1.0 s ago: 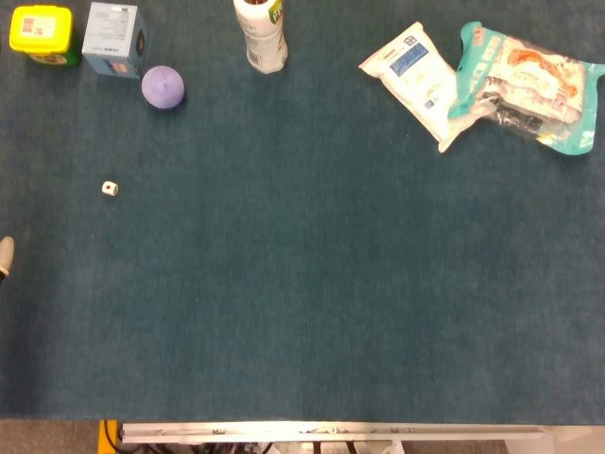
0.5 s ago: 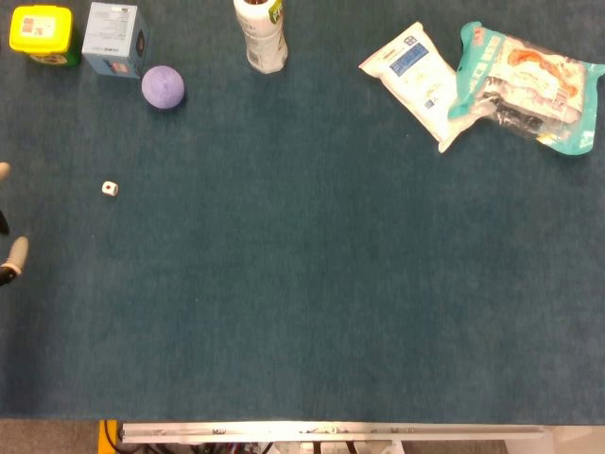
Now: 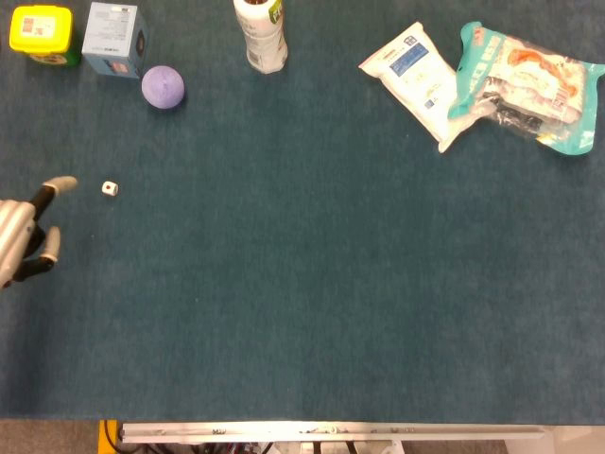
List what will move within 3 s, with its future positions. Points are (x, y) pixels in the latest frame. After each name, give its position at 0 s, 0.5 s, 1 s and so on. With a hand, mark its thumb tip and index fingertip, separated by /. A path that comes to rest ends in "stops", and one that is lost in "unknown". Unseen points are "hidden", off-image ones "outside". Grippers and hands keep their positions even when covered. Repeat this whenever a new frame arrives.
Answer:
small white die: (110, 188) (110, 188) (110, 188) (112, 188) (129, 190) (135, 192) (135, 192)
five-fingered robot hand: (55, 229)/(74, 183) (84, 212)/(106, 181) (78, 213)/(97, 186) (84, 212)/(102, 186) (100, 208)/(120, 183) (90, 198)/(102, 159) (44, 204)/(20, 131)

